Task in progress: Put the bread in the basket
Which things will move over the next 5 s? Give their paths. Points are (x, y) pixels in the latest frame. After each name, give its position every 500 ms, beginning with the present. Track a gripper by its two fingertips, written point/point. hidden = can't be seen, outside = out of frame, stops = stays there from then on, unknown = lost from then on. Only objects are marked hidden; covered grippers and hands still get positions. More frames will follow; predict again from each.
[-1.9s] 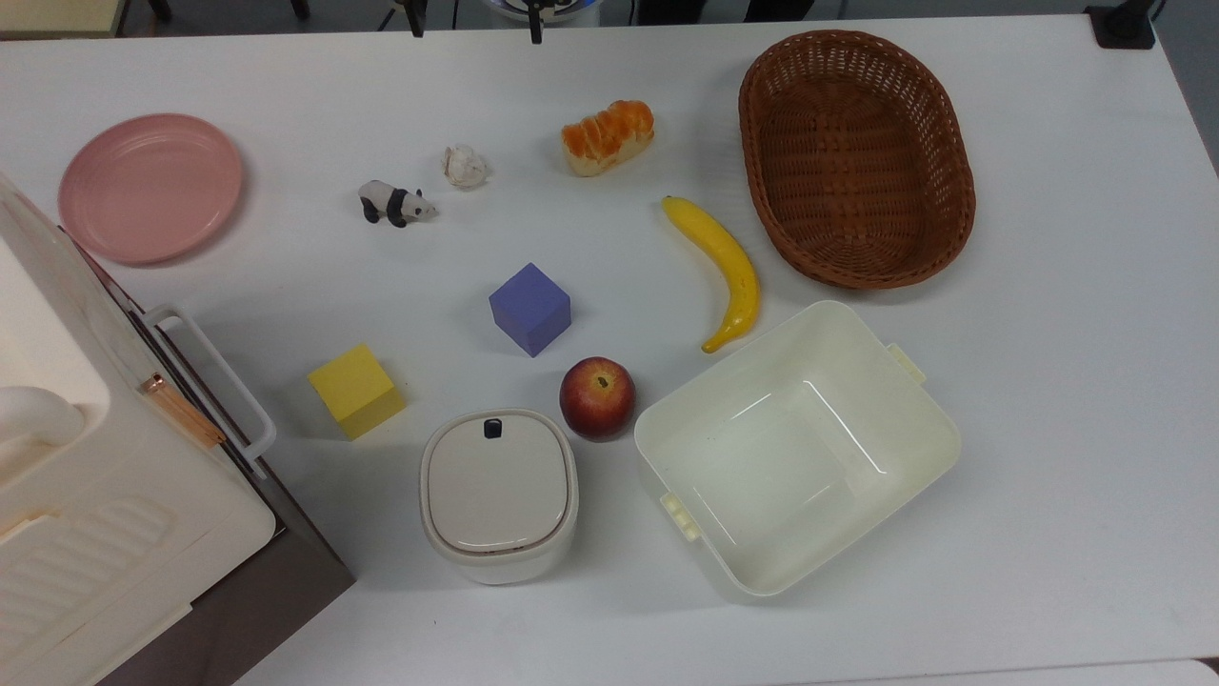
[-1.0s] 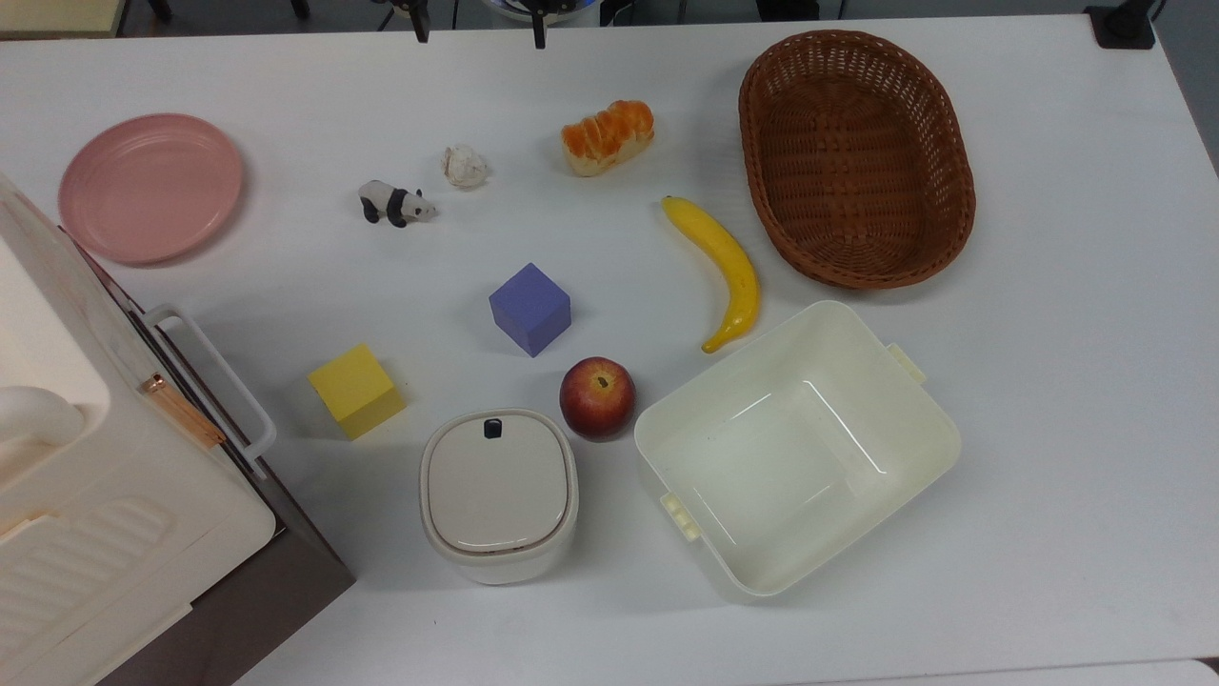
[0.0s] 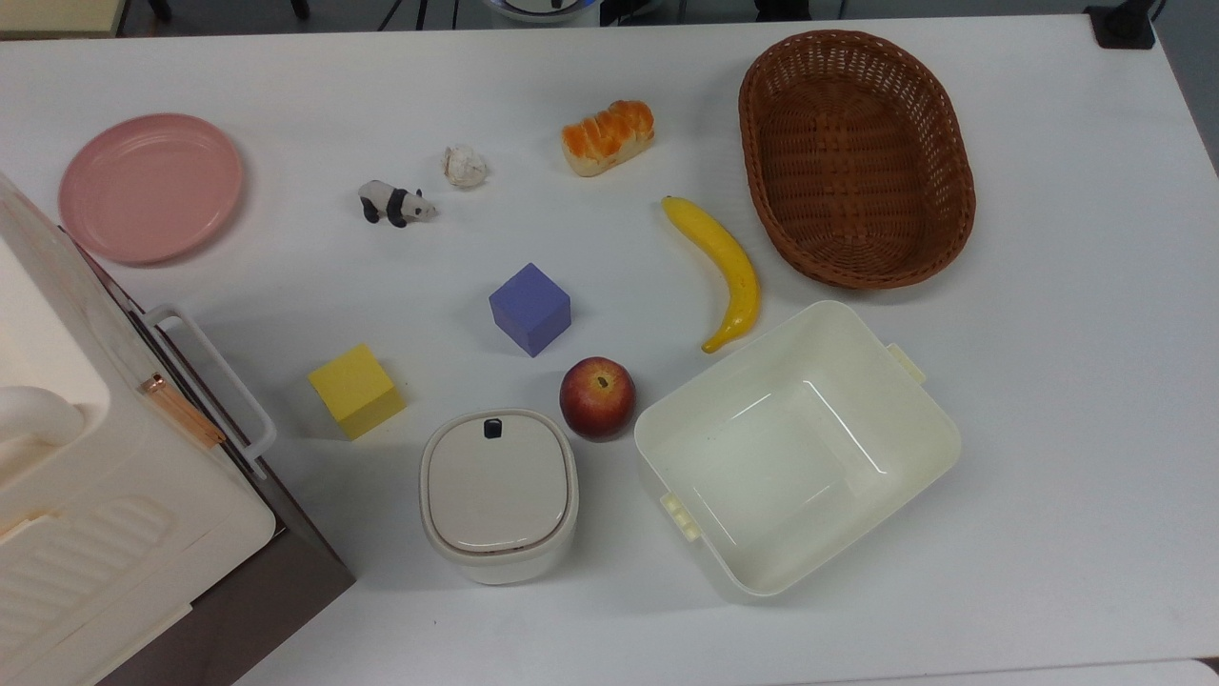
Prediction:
gripper: outside/(550, 3) outside/(596, 21) (542, 15)/(606, 56) (569, 50)/(634, 90) (569, 75)/(631, 115) (567, 98)/(627, 138) (565, 96)/(626, 137) (563, 94)/(623, 132) (565, 109)/(624, 146) (566, 112)/(626, 149) (577, 129)/(606, 145)

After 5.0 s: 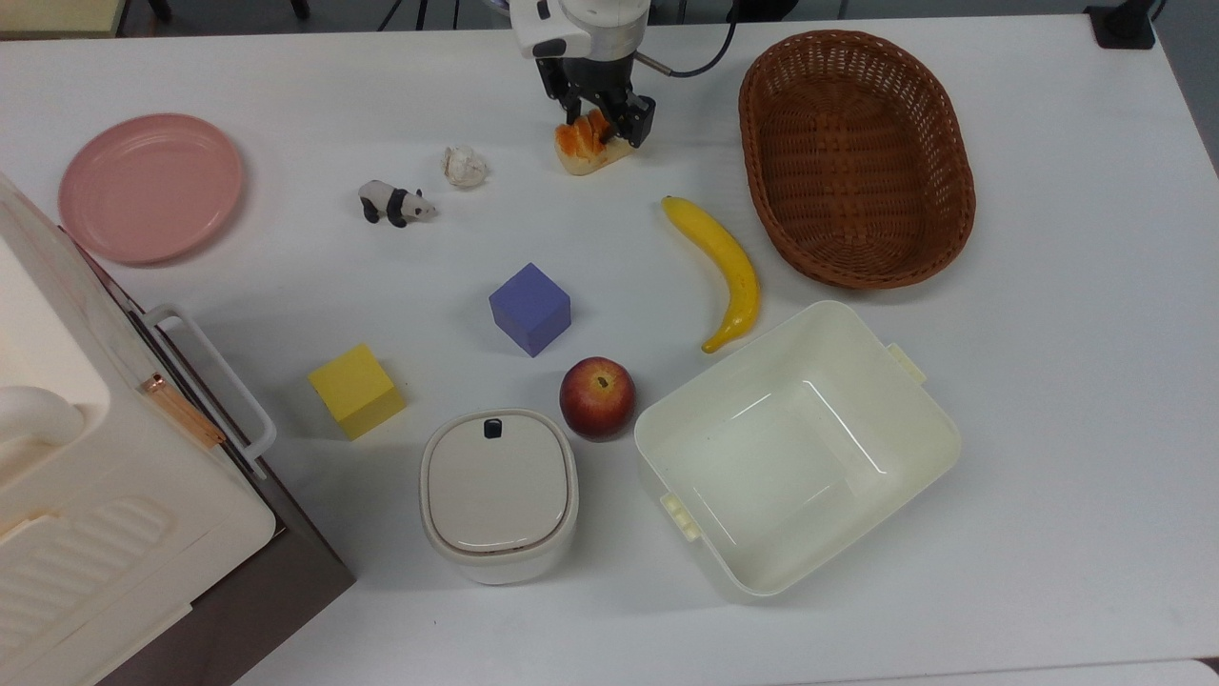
bread roll: (598, 137) (600, 139) (616, 143) (713, 135) (801, 125) (871, 166) (908, 218) stops
gripper: (576, 128)/(607, 146) (588, 137)/(595, 140) (603, 143)/(609, 145) (685, 137)/(692, 139) (789, 134)/(795, 135) (821, 126)/(835, 127) (793, 114)/(874, 121) (744, 124)/(834, 136) (536, 56)/(636, 63) (455, 33)/(557, 45) (441, 10)/(547, 26)

